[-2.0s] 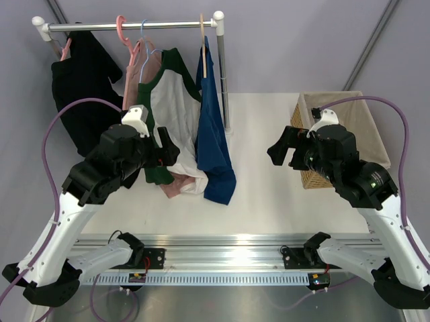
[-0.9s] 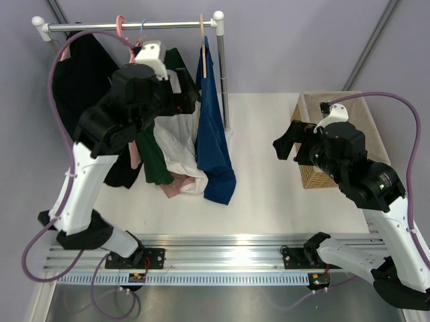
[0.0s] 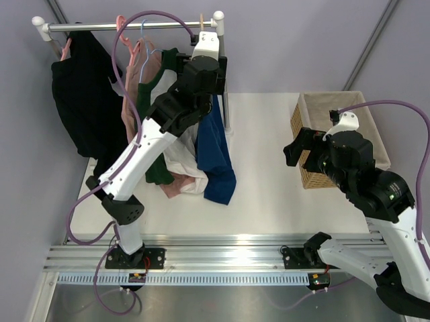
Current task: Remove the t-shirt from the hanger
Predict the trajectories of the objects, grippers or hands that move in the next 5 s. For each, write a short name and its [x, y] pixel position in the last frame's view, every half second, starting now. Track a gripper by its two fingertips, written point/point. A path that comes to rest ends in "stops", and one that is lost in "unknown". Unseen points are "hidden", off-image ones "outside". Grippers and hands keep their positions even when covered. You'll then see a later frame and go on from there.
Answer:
blue t-shirt: [214, 138] [214, 138] [212, 136] [211, 133] [205, 131] [196, 133] [192, 155] [202, 171] [211, 183] [215, 180] [218, 181]
beige hanger: [204, 66] [204, 66] [203, 64] [200, 59] [192, 62] [180, 76] [188, 116] [215, 144] [228, 157] [231, 154] [236, 154]
robot's left gripper: [189, 74]/[213, 75] [196, 83]/[209, 85] [199, 80]/[200, 80] [199, 68]/[199, 68] [191, 66]/[192, 66] [171, 75]/[172, 75] [168, 123]/[168, 123] [191, 157]/[191, 157] [192, 165]/[192, 165] [192, 162]/[192, 162] [199, 161]/[199, 162]
robot's right gripper: [286, 148]/[312, 152] [286, 148]/[313, 151] [291, 149]/[317, 152] [293, 149]/[320, 153] [293, 149]/[320, 152] [292, 149]/[319, 153] [269, 134]/[293, 130] [235, 121]/[244, 108] [228, 135]/[234, 122] [238, 137]/[248, 124] [230, 136]/[232, 131]

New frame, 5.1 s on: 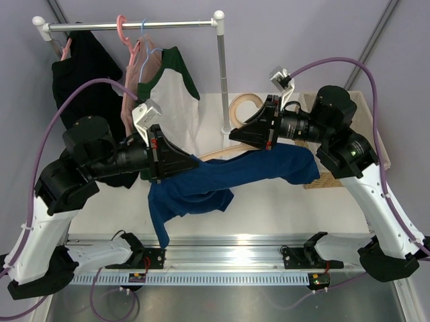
blue t-shirt: [218, 181] [252, 185] [269, 182] [268, 179] [265, 175] [261, 159] [285, 173] [278, 190] [277, 192] [276, 191] [269, 195]
beige hanger: [236, 154] [260, 162] [276, 152] [278, 146] [276, 141] [285, 117] [268, 117] [243, 160] [243, 169] [242, 171] [232, 172]
robot's left gripper: [198, 162]/[198, 162] [191, 142]/[200, 166] [155, 122]/[180, 141] [167, 141]/[186, 161] [182, 150]/[182, 150] [165, 151]/[165, 151] [173, 153]/[194, 166] [162, 133]/[181, 155] [204, 156]/[212, 173] [217, 171]/[217, 178] [217, 173]/[217, 173]
robot's right gripper: [229, 135]/[230, 133] [241, 136]/[241, 136] [269, 120]/[269, 120] [269, 119]/[269, 119] [268, 105]/[268, 105] [277, 78]/[277, 78] [273, 68]/[273, 68] [225, 144]/[225, 144] [228, 151]/[228, 151] [228, 151]/[228, 151] [226, 149]/[226, 139]

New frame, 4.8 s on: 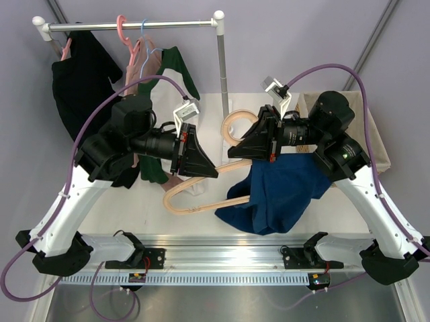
blue t-shirt: [275, 191] [260, 199] [251, 202] stops
beige hanger: [242, 171] [218, 174] [191, 163] [169, 135] [170, 109] [183, 83] [189, 66] [193, 63] [195, 66] [193, 68] [191, 68]
robot's left gripper: [219, 174]/[219, 174] [209, 169]/[209, 169] [185, 155]/[185, 155] [163, 136]/[163, 136] [163, 95]/[163, 95] [183, 79]/[183, 79] [180, 58]/[180, 58] [190, 66]/[190, 66] [179, 76]/[203, 79] [153, 89]/[182, 92] [142, 139]/[166, 138]
robot's right gripper: [228, 152]/[228, 152] [226, 122]/[238, 114] [260, 110]/[275, 112] [253, 136]/[267, 140] [249, 143]/[264, 145] [256, 140]/[272, 142] [265, 142]/[282, 144] [268, 143]/[287, 144] [268, 142]/[287, 144] [256, 154]/[278, 155] [244, 192]/[266, 193]

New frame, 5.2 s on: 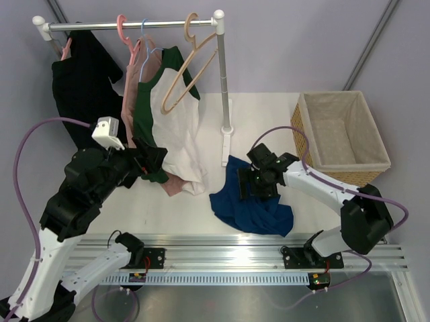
blue t-shirt: [249, 202] [250, 202] [249, 179] [273, 141] [334, 101] [355, 71] [387, 86] [327, 124] [338, 132] [345, 137] [339, 144]
robot's left gripper: [142, 150]/[166, 149] [140, 153]/[164, 153] [133, 149]/[156, 148] [126, 144]/[149, 143] [129, 144]/[152, 144] [132, 145]/[155, 146] [135, 146]/[158, 147] [131, 153]/[154, 153] [132, 154]/[155, 153] [133, 154]/[155, 153] [137, 152]/[158, 151]
robot's right gripper: [241, 201]/[261, 200] [247, 205]/[252, 205] [248, 167]/[248, 167] [301, 103]/[301, 103] [372, 25]/[372, 25] outside [381, 34]/[381, 34] [343, 98]/[343, 98] [363, 125]/[363, 125] [373, 123]/[373, 123] [336, 122]/[342, 127]

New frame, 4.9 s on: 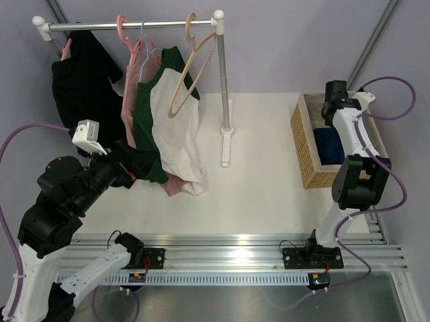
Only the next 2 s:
robot's left gripper: [136, 152]/[158, 151] [142, 150]/[164, 149] [159, 144]/[181, 144] [150, 148]/[172, 150] [145, 154]/[167, 156]
robot's right gripper: [344, 131]/[346, 132] [325, 105]/[345, 117] [288, 104]/[311, 110] [278, 143]/[298, 145] [277, 149]/[297, 150]

